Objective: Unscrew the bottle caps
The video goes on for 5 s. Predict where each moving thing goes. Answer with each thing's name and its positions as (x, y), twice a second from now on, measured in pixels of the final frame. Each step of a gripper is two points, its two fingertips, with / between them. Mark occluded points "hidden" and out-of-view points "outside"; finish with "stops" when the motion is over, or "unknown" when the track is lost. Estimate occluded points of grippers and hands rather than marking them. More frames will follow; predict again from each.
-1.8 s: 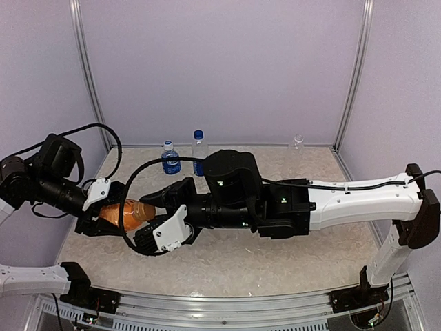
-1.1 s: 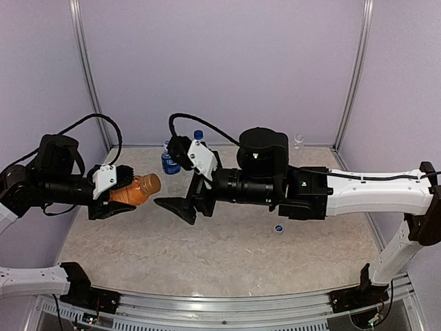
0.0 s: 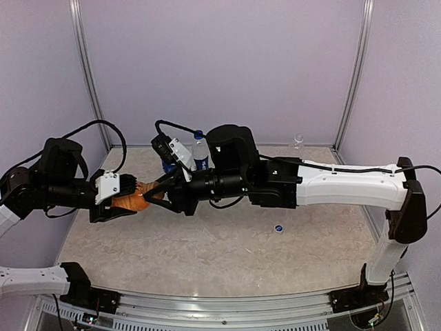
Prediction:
orange juice bottle: (132, 197) (125, 225) (128, 204) (127, 201) (122, 198) (118, 194) (159, 189) (244, 181) (309, 191) (300, 190) (300, 190)
brown bottle cap: (155, 191) hidden hidden (252, 230) stops
robot's left gripper: (133, 191)/(134, 211) (127, 222)/(123, 242) (128, 199)/(131, 218) (128, 199)/(131, 218) (128, 199)/(129, 218) (126, 196)/(126, 216) (127, 185)/(126, 224) (118, 184)/(130, 215) (100, 188)/(120, 200) (92, 184)/(113, 194) (82, 180)/(103, 184)
robot's right gripper: (147, 197)/(153, 189) (182, 211)/(185, 197) (245, 222)/(253, 217) (234, 230)/(258, 216) (146, 202)/(163, 162) (123, 198)/(128, 175) (126, 190)/(129, 176) (249, 171)/(259, 169) (308, 180)/(318, 179) (299, 180)/(308, 179) (278, 153)/(305, 150)

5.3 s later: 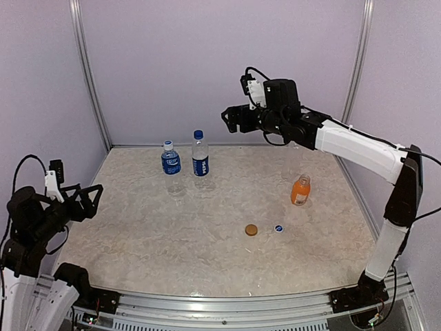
clear Pepsi bottle: (201, 162) (201, 162) (198, 161) (186, 148) (147, 179) (122, 195) (111, 177) (105, 144) (105, 139) (96, 178) (95, 213)
dark blue bottle cap: (198, 134) hidden hidden (185, 106) (150, 136) (128, 151) (128, 144) (140, 147) (143, 148) (134, 182) (134, 211)
robot's left gripper: (79, 187)/(101, 186) (81, 188)/(101, 188) (82, 188)/(103, 188) (92, 190)/(109, 192) (118, 187)/(122, 213) (128, 196)/(130, 212) (117, 175)/(123, 188) (100, 126)/(106, 139) (102, 127)/(107, 139) (101, 150)/(104, 164) (106, 220)/(104, 233)
robot's right gripper: (224, 116)/(249, 111) (186, 134)/(205, 126) (193, 138)/(199, 135) (195, 120)/(202, 116) (129, 145)/(135, 139) (118, 158)/(122, 152) (132, 154)/(152, 136) (144, 142)/(167, 134) (142, 151)/(146, 149) (133, 167)/(137, 161) (140, 226)/(135, 218)

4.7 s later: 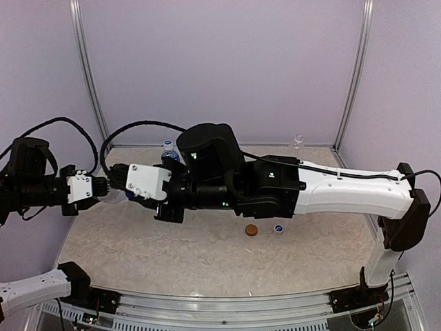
clear Pepsi bottle: (93, 192) (96, 224) (102, 209) (110, 175) (110, 169) (112, 172) (99, 210) (94, 229) (95, 228) (104, 206) (113, 184)
dark blue bottle cap: (131, 194) (136, 220) (141, 200) (147, 163) (147, 157) (149, 161) (134, 195) (131, 225) (131, 234) hidden (151, 176)
robot's left gripper: (105, 183)/(106, 199) (106, 221)/(104, 235) (111, 210)/(111, 222) (112, 171)/(115, 181) (110, 164)/(114, 174) (111, 166)/(115, 176) (108, 201)/(109, 212) (105, 232)/(103, 242) (107, 234)/(105, 243) (117, 207)/(118, 216) (116, 182)/(118, 190)
robot's right gripper: (132, 197)/(134, 187) (141, 222)/(135, 215) (146, 223)/(133, 185) (161, 146)/(185, 127) (145, 154)/(154, 152) (143, 159)/(149, 158) (129, 192)/(133, 183) (129, 242)/(122, 232) (139, 235)/(116, 214) (135, 228)/(133, 180) (152, 152)/(175, 141)

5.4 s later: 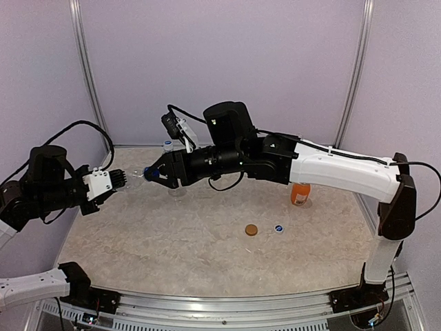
clear Pepsi bottle: (114, 182) (112, 184) (104, 232) (105, 238) (110, 227) (112, 222) (111, 217) (109, 214) (106, 212) stops
dark blue bottle cap: (151, 174) (149, 176) (142, 229) (155, 225) hidden hidden (263, 214) hidden hidden hidden (263, 214)
robot's left gripper: (116, 181)/(118, 189) (116, 183)/(118, 191) (112, 235)/(110, 243) (113, 239)/(111, 246) (116, 230)/(115, 237) (116, 225)/(116, 232) (116, 224)/(116, 231) (116, 215)/(116, 223) (114, 214)/(113, 223) stops
robot's right gripper: (147, 175)/(160, 171) (149, 176)/(154, 174) (146, 238)/(144, 227) (154, 229)/(147, 223) (228, 145)/(235, 138) (261, 210)/(267, 207) (253, 217)/(276, 206) (169, 183)/(186, 146) (128, 198)/(129, 166) (120, 191)/(120, 168) (117, 198)/(116, 175)

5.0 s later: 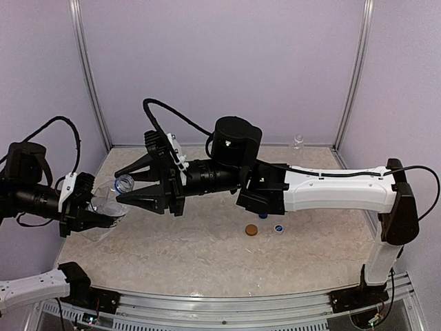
clear Pepsi bottle: (105, 210) (108, 209) (176, 169) (237, 165) (264, 164) stops
robot's left gripper: (114, 212)/(113, 221) (115, 200)/(112, 236) (112, 181)/(121, 218) (105, 180)/(120, 208) (106, 180)/(121, 207) (107, 179)/(122, 205) (118, 108)/(136, 121) (141, 129)/(159, 137) (143, 127)/(158, 130) (163, 145)/(176, 152) (166, 149)/(175, 154)
robot's right gripper: (118, 199)/(116, 178) (118, 191)/(118, 177) (176, 142)/(184, 135) (259, 138)/(266, 136) (260, 141)/(268, 139) (250, 140)/(274, 134) (245, 121)/(272, 114) (220, 130)/(248, 120) (190, 133)/(216, 120) (189, 144)/(214, 131) (194, 150)/(219, 136)

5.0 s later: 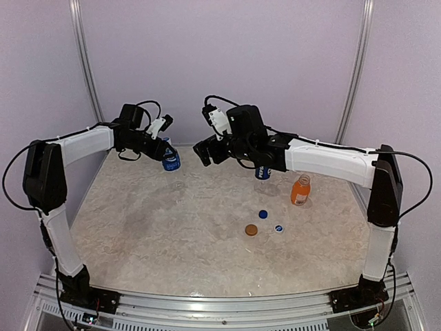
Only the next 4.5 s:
Pocari Sweat bottle with white cap: (172, 165) (164, 165) (156, 164) (156, 150) (157, 136) (117, 130) (99, 139) (102, 140) (106, 145) (107, 148)
robot's left gripper: (166, 149)/(175, 154) (162, 137)/(168, 144) (151, 141)/(154, 150) (143, 131)/(147, 139) (128, 110)/(138, 124) (101, 124)/(97, 156) (118, 127)/(112, 148) (111, 122)/(116, 137) (116, 133)/(125, 151) (114, 132)/(123, 151)
robot's right gripper: (194, 150)/(219, 136) (187, 170)/(207, 147) (156, 178)/(173, 150) (154, 176)/(162, 162) (153, 160)/(163, 150) (114, 152)/(125, 137) (99, 169)/(109, 151) (117, 188)/(139, 151) (121, 127)/(146, 113) (129, 141)/(145, 127)

